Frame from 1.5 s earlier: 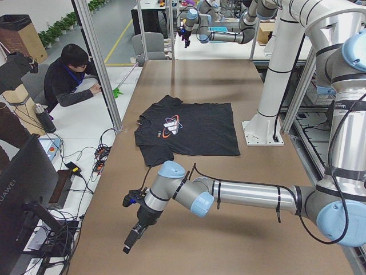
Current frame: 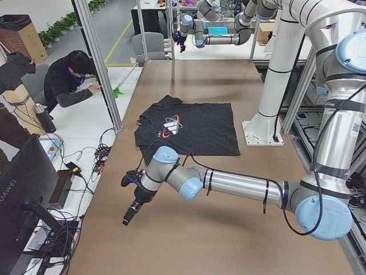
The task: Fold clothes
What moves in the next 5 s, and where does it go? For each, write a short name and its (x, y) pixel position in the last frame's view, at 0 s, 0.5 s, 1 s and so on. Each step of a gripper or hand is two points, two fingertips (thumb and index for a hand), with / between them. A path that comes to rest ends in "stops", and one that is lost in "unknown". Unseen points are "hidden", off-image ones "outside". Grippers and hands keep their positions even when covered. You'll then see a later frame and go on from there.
left gripper: (124, 223)/(127, 225) (127, 200)/(131, 202) (131, 178)/(135, 180) (134, 166)/(137, 168) (135, 159)/(139, 160) stops
right gripper: (181, 53)/(183, 52) (177, 61)/(179, 60) (173, 69)/(175, 68) (171, 79)/(173, 78) (170, 87)/(172, 86) (170, 92)/(172, 92) (169, 96)/(172, 95) (169, 97)/(172, 96) (169, 97)/(172, 97) (168, 98)/(170, 97) (166, 97)/(168, 96)

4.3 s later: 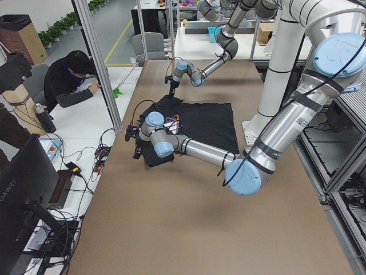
left gripper: (133, 158)/(137, 159) (133, 157)/(137, 158) (133, 157)/(137, 158) (132, 155)/(136, 157) (131, 153)/(134, 154) (136, 151)/(139, 153) (140, 156)/(144, 158) (145, 164)/(149, 166) (148, 166)/(152, 168) (151, 165)/(154, 167) (151, 156)/(154, 158)
right gripper: (169, 98)/(172, 97) (167, 97)/(169, 97) (165, 96)/(167, 96) (165, 101)/(167, 101) (167, 109)/(169, 109) (165, 106)/(167, 105) (165, 102)/(167, 101) (166, 98)/(168, 97) stops

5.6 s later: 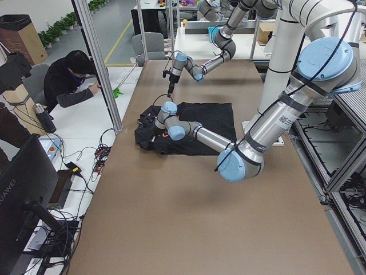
left gripper: (150, 142)/(152, 143) (160, 132)/(162, 133) (159, 132)/(161, 134) (158, 133)/(161, 134) (157, 134)/(160, 136) (156, 136)/(159, 137) (156, 134)/(159, 136) (156, 129)/(160, 131) (156, 125)/(160, 126) (158, 121)/(162, 123) (160, 119)/(164, 120)

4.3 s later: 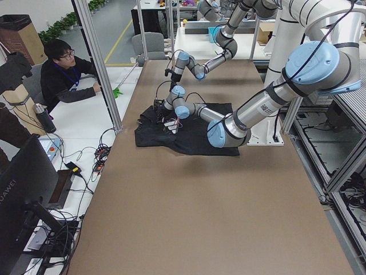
left gripper: (157, 122)/(161, 124) (159, 120)/(163, 121) (162, 118)/(166, 119) (179, 121)/(184, 123) (196, 125)/(202, 126) (210, 128)/(216, 129) (210, 129)/(217, 131) stops
right gripper: (170, 96)/(172, 95) (171, 94)/(173, 93) (173, 93)/(176, 92) (185, 88)/(187, 87) (197, 84)/(199, 83) (207, 83)/(209, 82) (215, 92)/(217, 91) (221, 99)/(223, 98) (223, 101)/(225, 100) (226, 104)/(228, 102) (226, 104)/(228, 103)

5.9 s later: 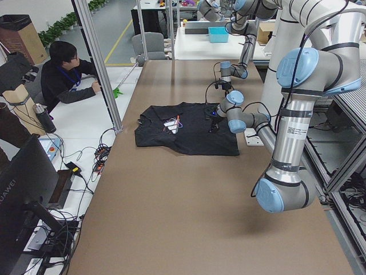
black printed T-shirt: (188, 128) (188, 128) (188, 128) (188, 128) (188, 128) (188, 128) (189, 127) (189, 127) (192, 125) (195, 123) (196, 124)
left gripper: (209, 132)/(216, 133) (215, 139)/(221, 140) (222, 146)/(227, 147) (229, 150)/(234, 152) (236, 155)/(240, 156) (236, 153)/(239, 155) (236, 151)/(239, 153) (236, 149)/(238, 151) (238, 138)/(239, 140) (237, 128)/(239, 130) (230, 125)/(232, 126)
right gripper: (226, 104)/(228, 103) (225, 101)/(227, 101) (223, 98)/(225, 98) (223, 98)/(224, 98) (222, 97)/(224, 97) (222, 97)/(224, 97) (222, 97)/(224, 97) (222, 96)/(224, 96) (226, 91)/(228, 91) (228, 86)/(230, 86) (224, 84)/(225, 84)
hand on the left: (97, 81)/(101, 85) (97, 81)/(101, 85) (97, 81)/(101, 85) (93, 80)/(97, 83) (89, 79)/(93, 81) stops

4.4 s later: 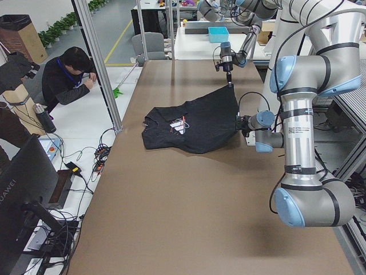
black printed T-shirt: (194, 123) (196, 123) (197, 124) (197, 125) (192, 125) (190, 125) (187, 126) (185, 126) (184, 127) stops
left gripper: (239, 129)/(241, 131) (232, 125)/(233, 127) (224, 122)/(226, 123) (215, 119)/(217, 120) (196, 119)/(199, 121) (187, 124)/(190, 125) (179, 128)/(181, 130) (170, 133)/(173, 135) (168, 135)/(171, 137) (166, 136)/(170, 138) (164, 138)/(169, 139)
right gripper: (229, 86)/(231, 86) (225, 84)/(226, 84) (220, 82)/(221, 82) (213, 81)/(215, 81) (197, 81)/(199, 81) (191, 83)/(193, 84) (185, 86)/(187, 86) (180, 88)/(181, 88) (179, 89)/(181, 90) stops

